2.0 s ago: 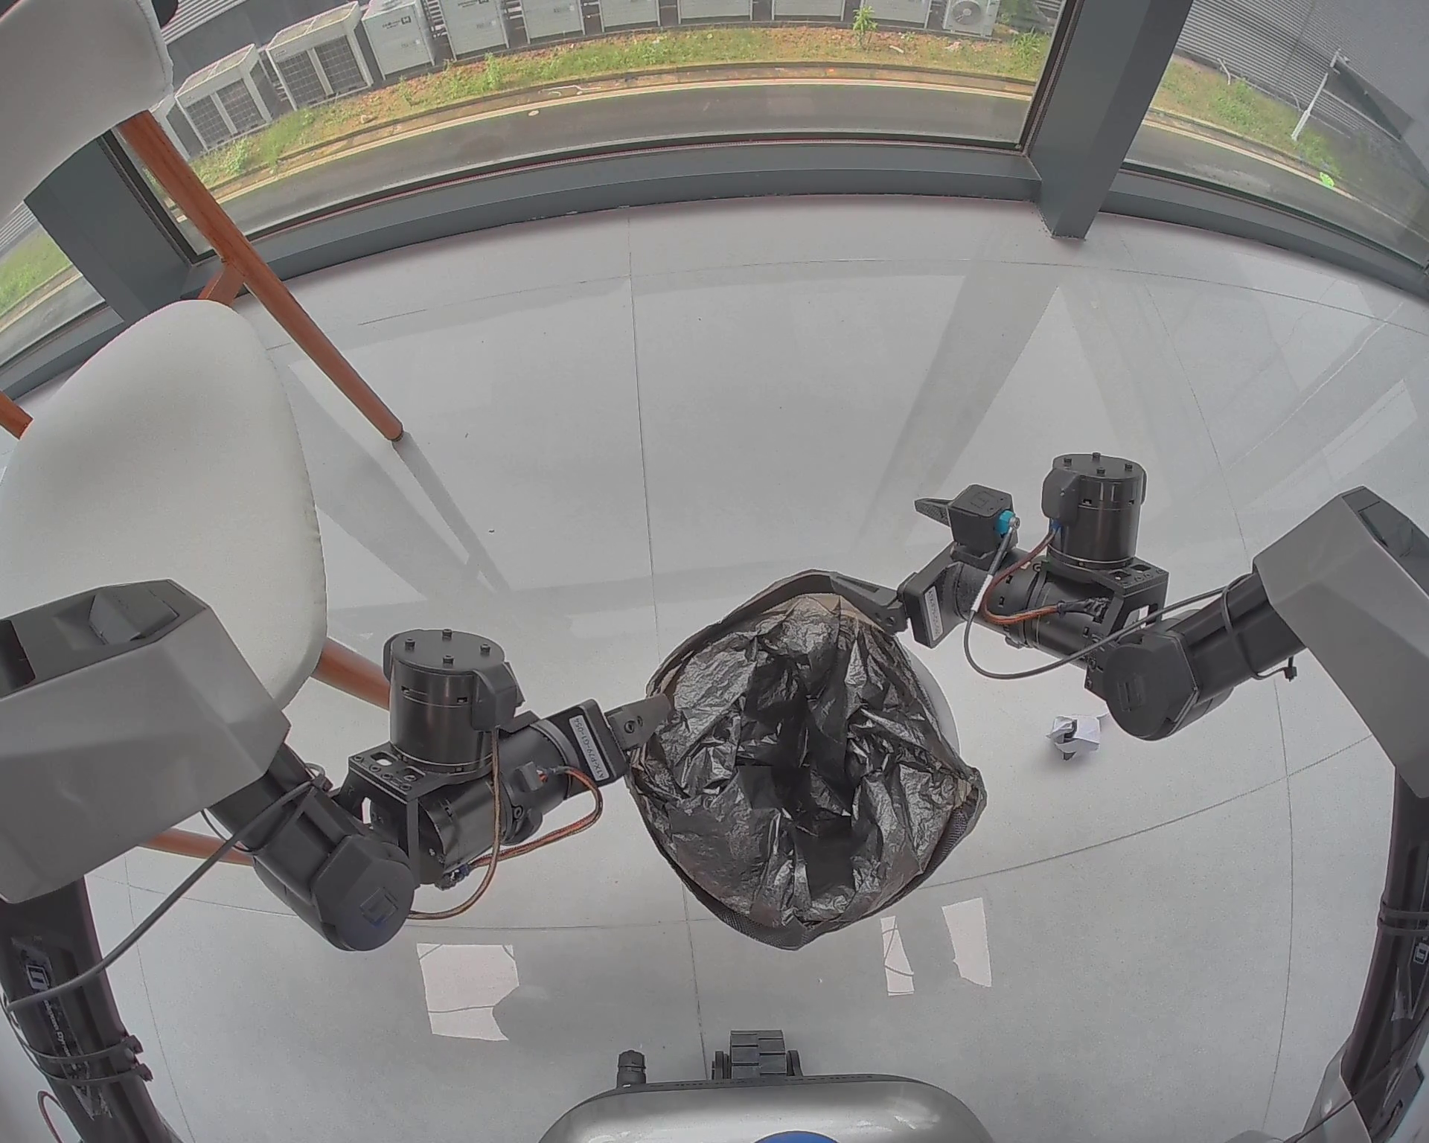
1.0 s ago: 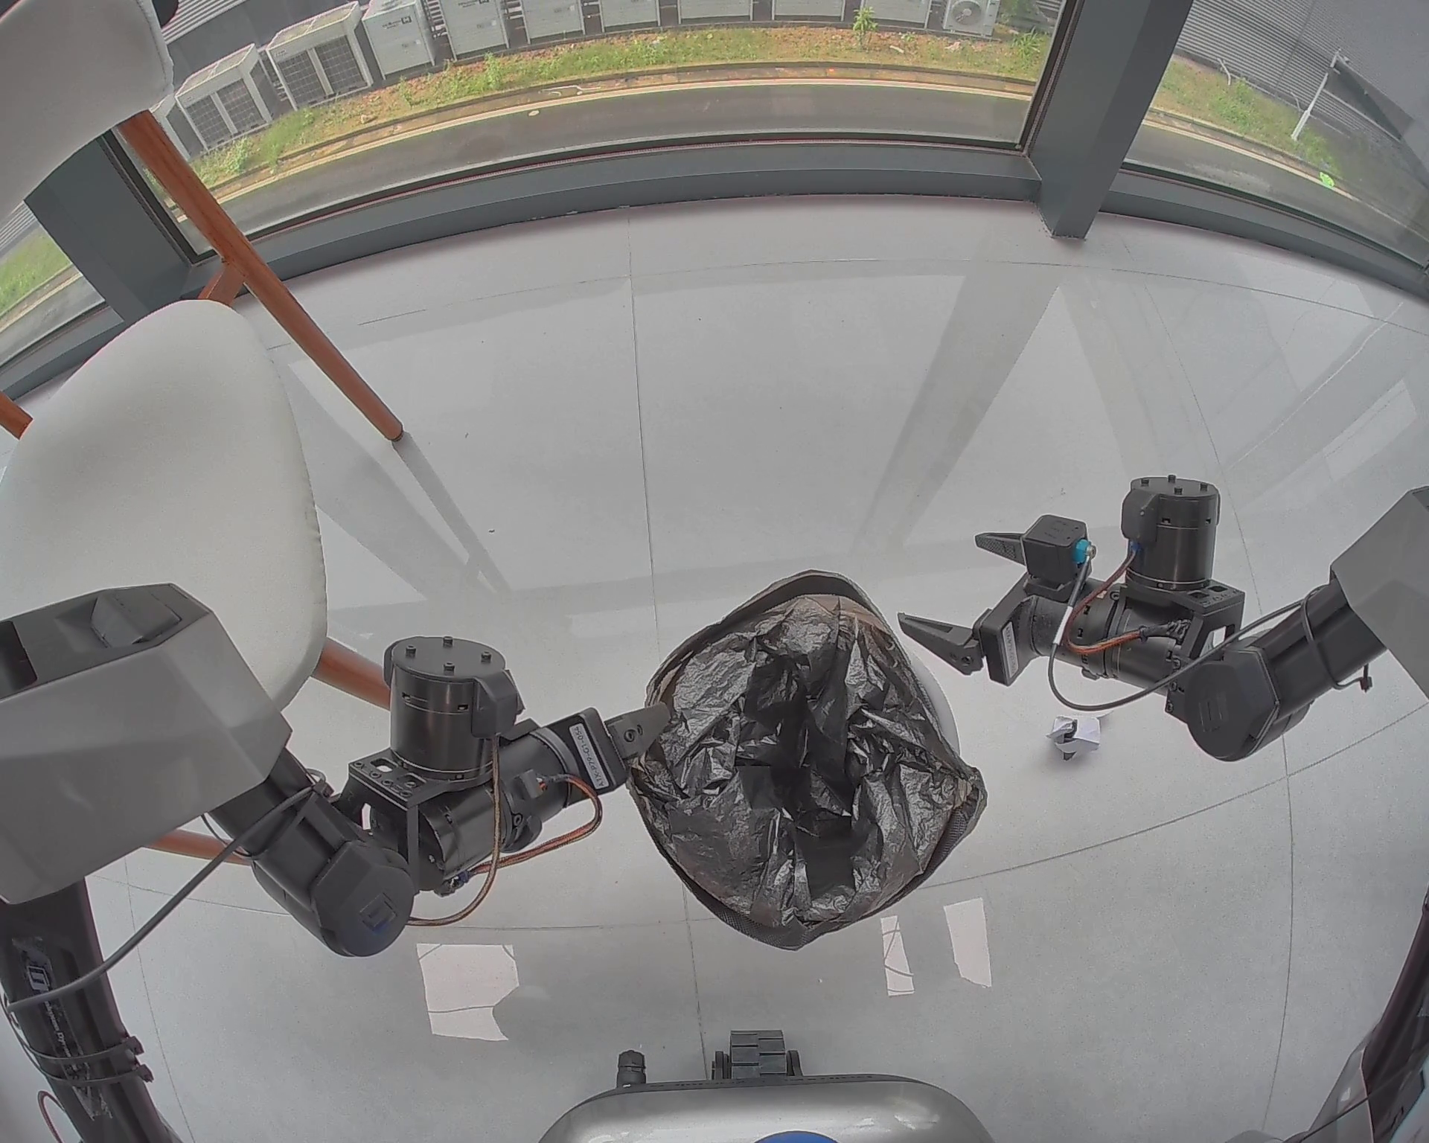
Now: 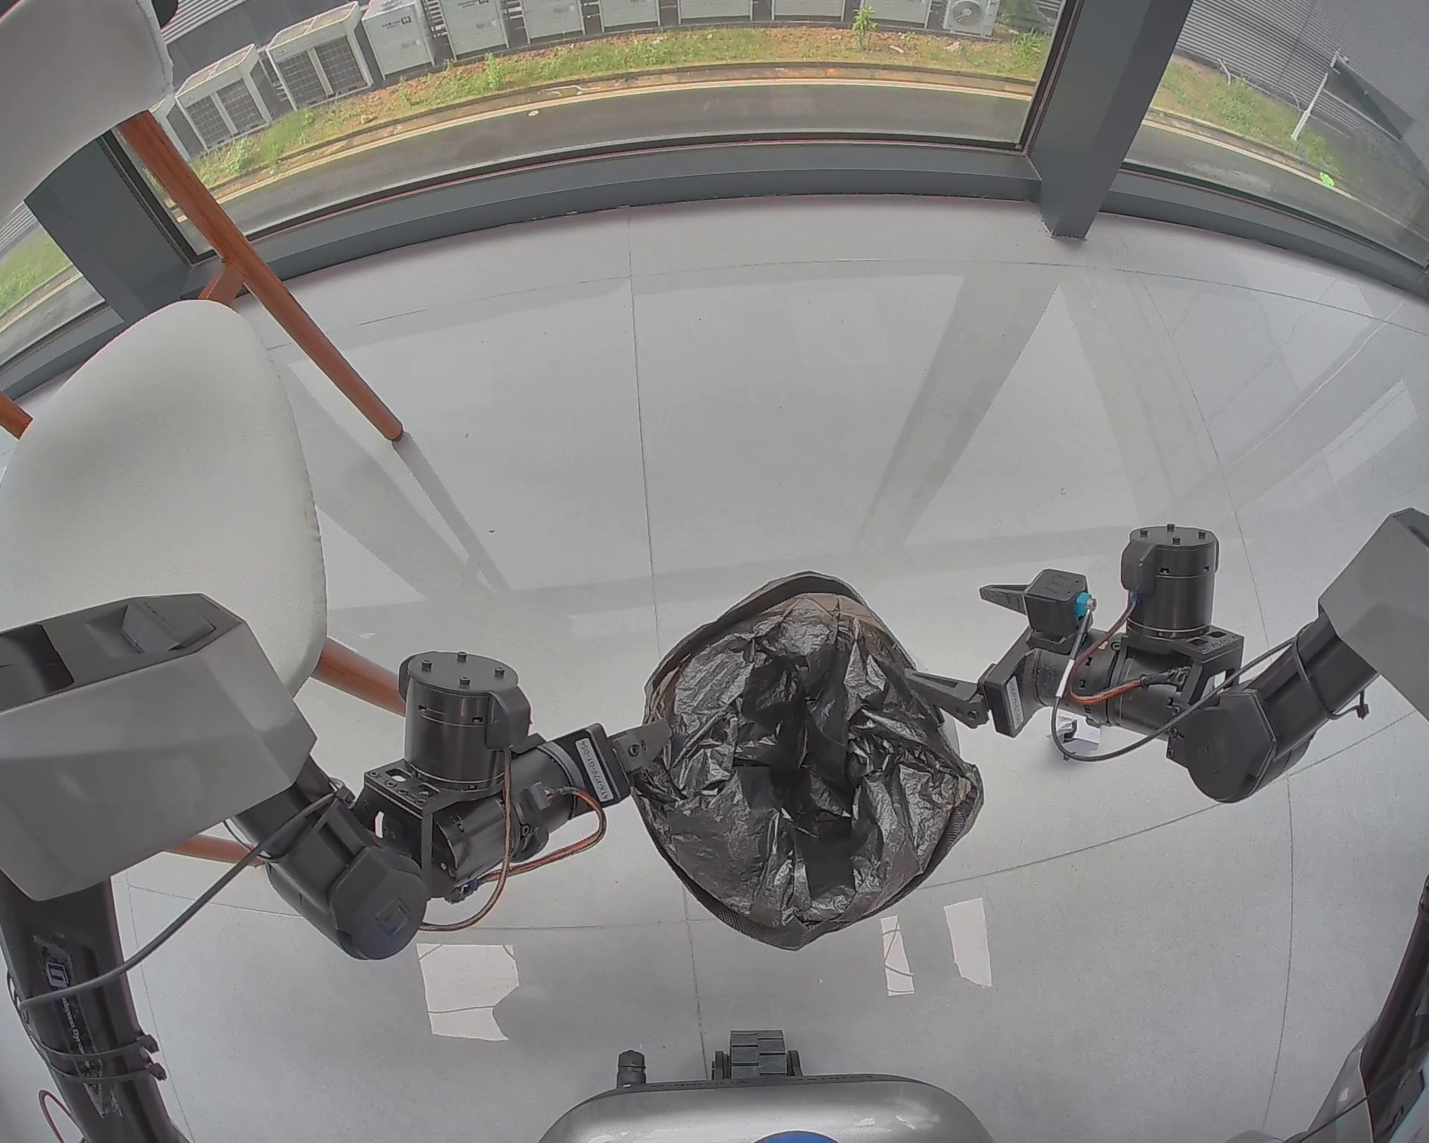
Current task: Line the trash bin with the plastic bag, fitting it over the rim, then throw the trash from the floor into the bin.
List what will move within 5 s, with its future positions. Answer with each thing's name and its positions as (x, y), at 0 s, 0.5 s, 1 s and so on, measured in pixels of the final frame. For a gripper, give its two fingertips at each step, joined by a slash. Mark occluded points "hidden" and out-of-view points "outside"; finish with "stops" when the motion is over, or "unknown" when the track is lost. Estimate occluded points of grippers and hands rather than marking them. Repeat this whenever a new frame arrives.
robot's left gripper: (561, 763)/(657, 728) (560, 762)/(656, 726) (563, 756)/(659, 720) (564, 755)/(661, 719) (564, 755)/(661, 719) (567, 748)/(663, 711) (566, 749)/(662, 712) (571, 734)/(667, 696) stops
robot's right gripper: (911, 669)/(983, 593) (926, 665)/(997, 593) (927, 644)/(999, 572) (896, 679)/(966, 600) (877, 684)/(947, 603) (913, 639)/(928, 622) (930, 607)/(933, 604) (951, 594)/(954, 591) (914, 645)/(970, 583) (903, 675)/(948, 622) (924, 637)/(927, 634)

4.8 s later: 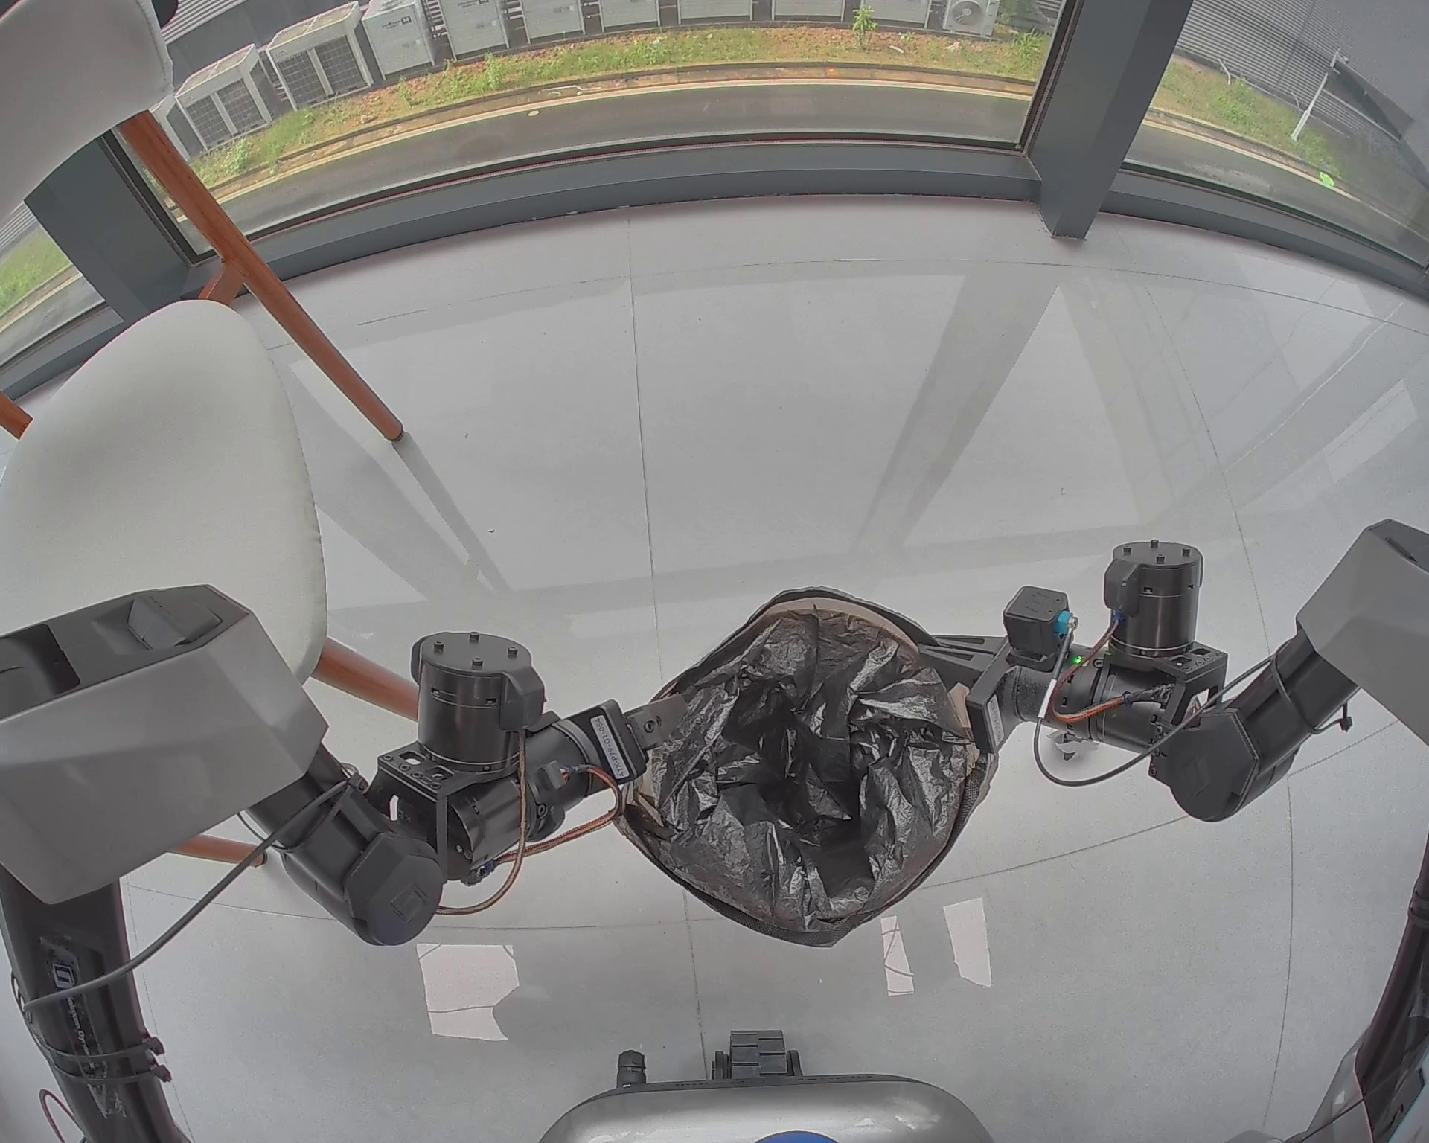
black plastic bag: (806, 766) (811, 766) (809, 767) (808, 768) (808, 768) (808, 768) (782, 768) (716, 770) (626, 770) (538, 778) (520, 790)
crumpled white paper: (1078, 732) (1078, 732) (1078, 732) (1078, 732) (1078, 732) (1078, 732) (1062, 734) (1022, 740) (963, 746) (901, 757) (886, 768)
robot's left gripper: (576, 739)/(672, 702) (573, 734)/(669, 696) (576, 721)/(671, 682) (577, 720)/(671, 680) (586, 677)/(678, 633) (533, 749)/(622, 699) (498, 757)/(547, 663) (462, 843)/(519, 775) (469, 861)/(529, 800) (455, 805)/(531, 748) (423, 731)/(474, 640)
robot's right gripper: (923, 645)/(927, 642) (937, 628)/(940, 624) (937, 622)/(940, 618) (902, 647)/(970, 576) (928, 608)/(1001, 540) (1023, 666)/(1104, 613) (1170, 851)/(1250, 811) (1215, 866)/(1295, 833) (1191, 888)/(1270, 852) (1113, 822)/(1193, 788) (1060, 824)/(1140, 789)

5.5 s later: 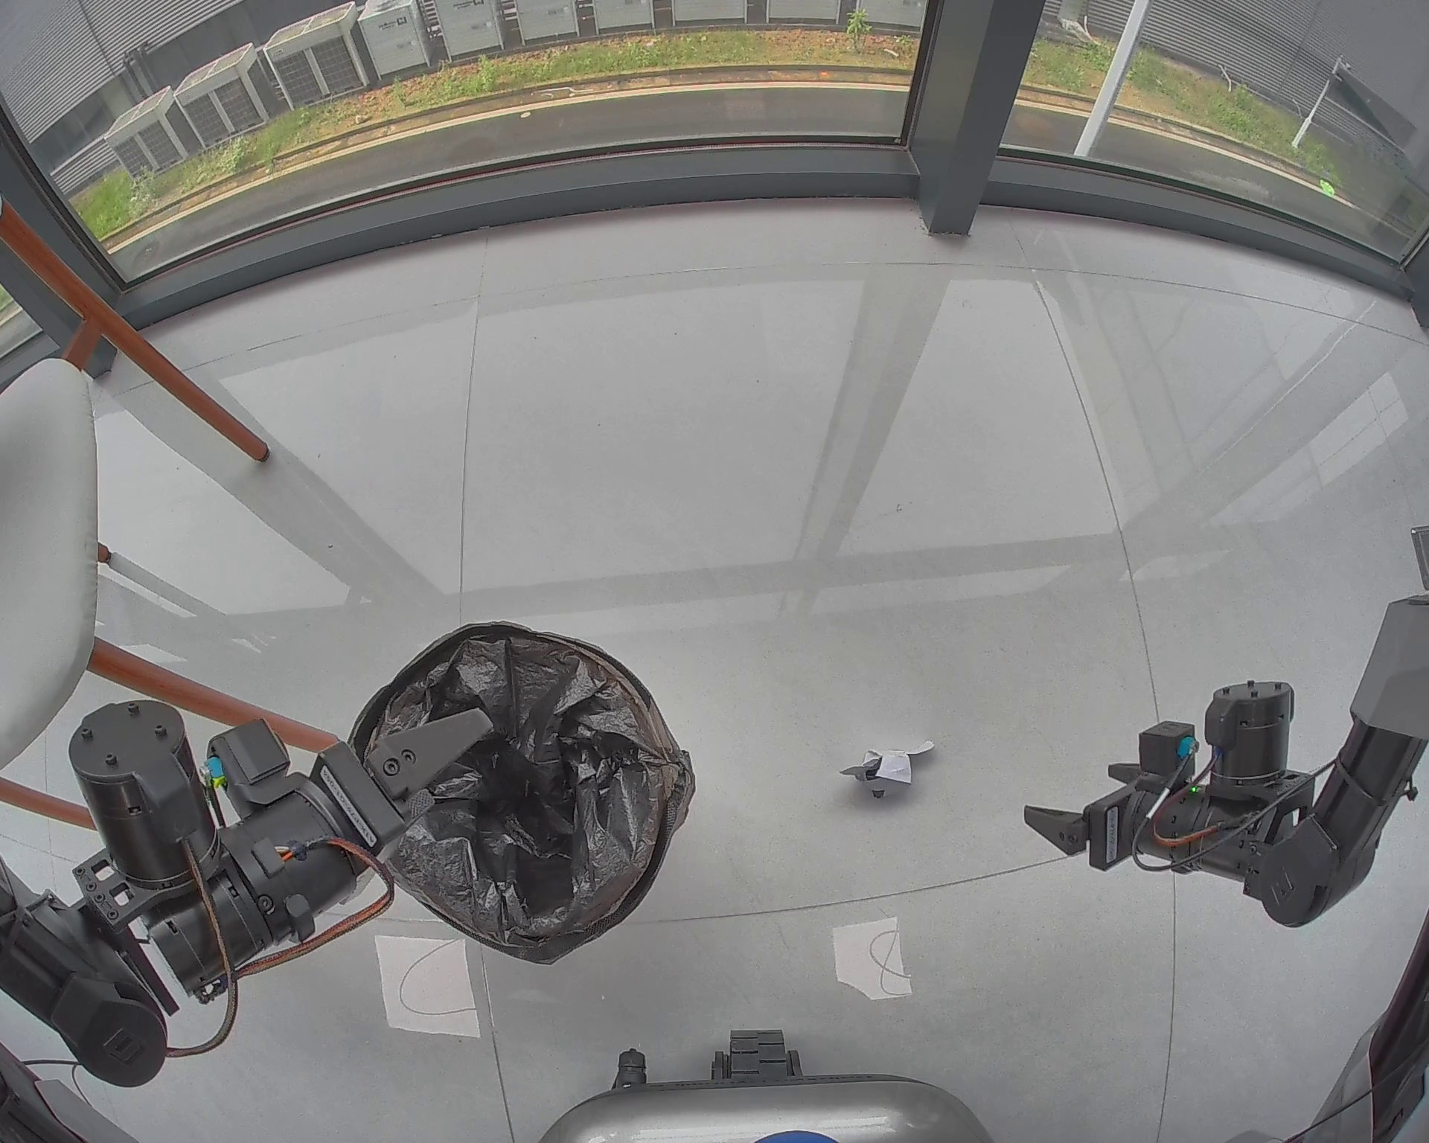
robot's left gripper: (422, 795)/(477, 720) (416, 803)/(476, 738) (415, 820)/(474, 757) (418, 832)/(478, 770) (423, 824)/(484, 762) (423, 823)/(485, 762) (423, 823)/(485, 762) (422, 819)/(483, 757) (414, 819)/(474, 755) stops
robot's right gripper: (1031, 810)/(1111, 773) (946, 774)/(1028, 723) (903, 795)/(985, 742) (871, 795)/(952, 745) (857, 788)/(937, 738) (856, 792)/(933, 745) (859, 785)/(935, 741) (872, 776)/(946, 730) (864, 775)/(938, 728) (892, 753)/(898, 749) (894, 744)/(897, 742)

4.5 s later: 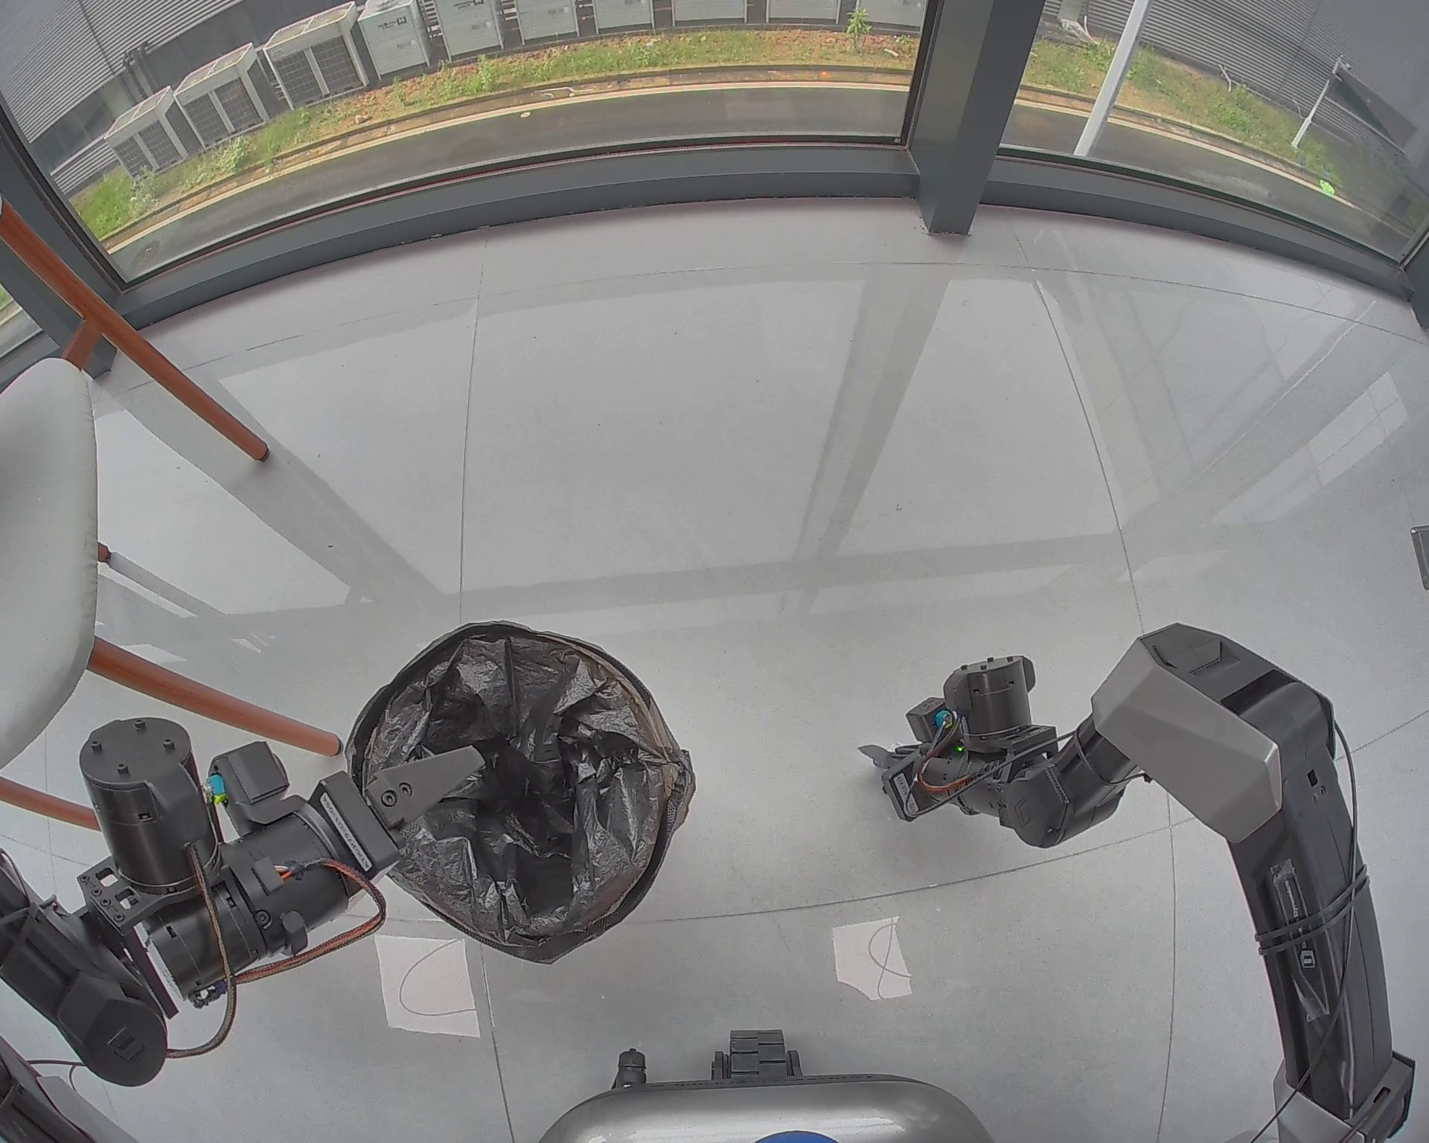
black plastic bag: (520, 790) (520, 790) (520, 790) (520, 790) (520, 790) (520, 790) (520, 790) (520, 790) (518, 790) (537, 794) (624, 798)
crumpled white paper: (891, 768) (891, 759) (891, 757) (889, 757) (889, 757) (894, 743) (901, 727) (917, 685) (943, 631) (921, 631) (843, 684)
robot's left gripper: (411, 821)/(470, 757) (409, 823)/(469, 759) (409, 824)/(468, 760) (409, 824)/(468, 760) (407, 823)/(465, 758) (405, 825)/(464, 760) (405, 826)/(463, 760) (404, 827)/(462, 762) (394, 812)/(447, 741) (364, 844)/(410, 778) (354, 844)/(397, 779)
robot's right gripper: (892, 753)/(898, 749) (894, 744)/(897, 742) (899, 730)/(902, 728) (856, 746)/(930, 697) (846, 754)/(918, 706) (883, 732)/(886, 730) (893, 708)/(896, 706) (913, 657)/(916, 655) (943, 587)/(947, 584) (934, 578)/(939, 575) (824, 647)/(829, 642)

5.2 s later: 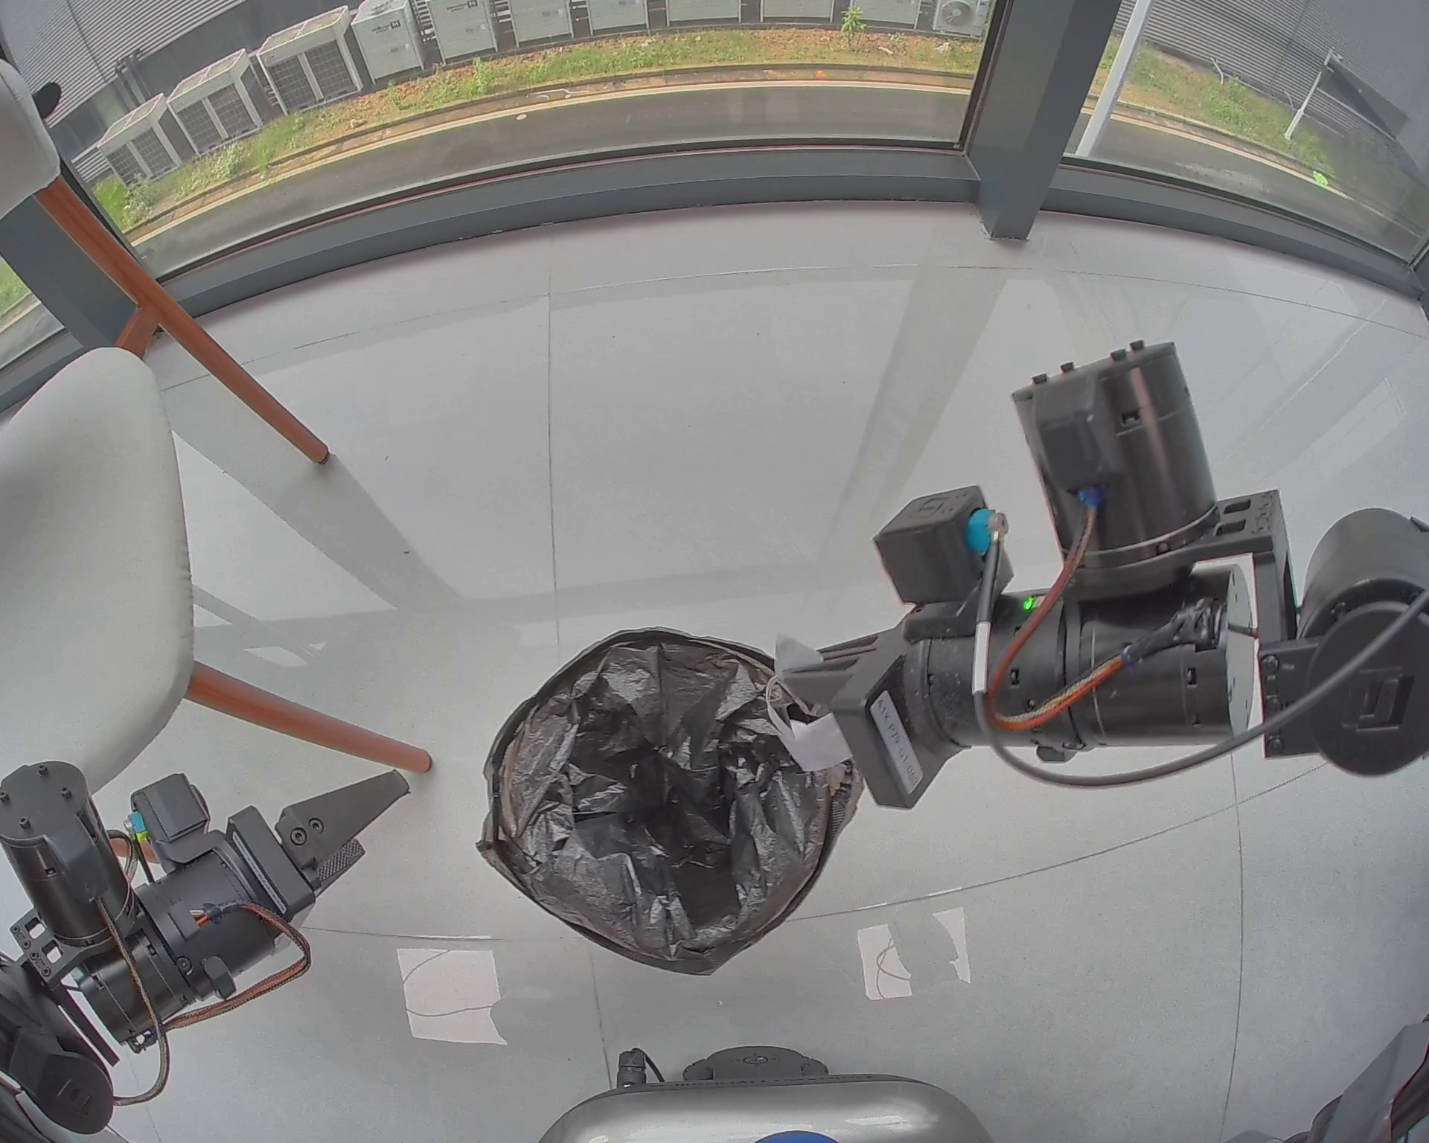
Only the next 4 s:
black plastic bag: (672, 799) (730, 812) (753, 817) stops
crumpled white paper: (808, 708) (744, 773) (722, 804) (727, 813) stops
robot's left gripper: (352, 843)/(395, 780) (346, 838)/(398, 786) (339, 828)/(389, 776) (295, 831)/(343, 791) (166, 896)/(237, 885) (84, 954)/(196, 1011) (81, 970)/(184, 1019) (70, 968)/(171, 1015) unknown
robot's right gripper: (796, 670)/(802, 665) (780, 727)/(794, 713) (777, 724)/(901, 624) (1211, 739)/(1315, 686) (1375, 879)/outside (1369, 927)/outside (1372, 930)/outside (1345, 959)/(1421, 906) unknown

